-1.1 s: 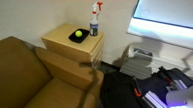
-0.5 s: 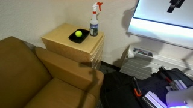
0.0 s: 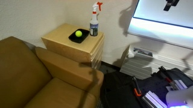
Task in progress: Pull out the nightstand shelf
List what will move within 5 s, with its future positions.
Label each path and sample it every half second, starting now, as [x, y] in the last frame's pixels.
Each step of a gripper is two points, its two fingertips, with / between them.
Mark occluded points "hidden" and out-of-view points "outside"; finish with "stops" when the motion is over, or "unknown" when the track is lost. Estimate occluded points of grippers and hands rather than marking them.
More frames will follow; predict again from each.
gripper: [173, 5]/[166, 10] [154, 39]/[149, 43] [143, 54]/[138, 58] [129, 55]/[122, 59] [128, 48]/[119, 50] [111, 55]/[102, 56] [102, 50]/[93, 48] [105, 48]/[97, 44] [106, 48]/[98, 45] [104, 52]/[96, 47] [102, 52]/[96, 47]

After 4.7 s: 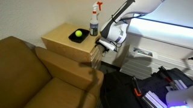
light wooden pull-out shelf: [84, 43] [84, 43] [84, 43] [84, 43] [84, 43] [84, 43] [84, 43] [84, 43] [84, 43] [86, 43] [101, 48]
gripper: [103, 52]/[96, 47] [103, 52]/[96, 47] [104, 51]/[97, 46] [105, 50]/[100, 44] [105, 49]/[100, 43] [103, 48]/[98, 42] [104, 50]/[99, 44] [104, 50]/[98, 44] [102, 52]/[96, 46] [106, 50]/[99, 46] [123, 52]/[115, 48]

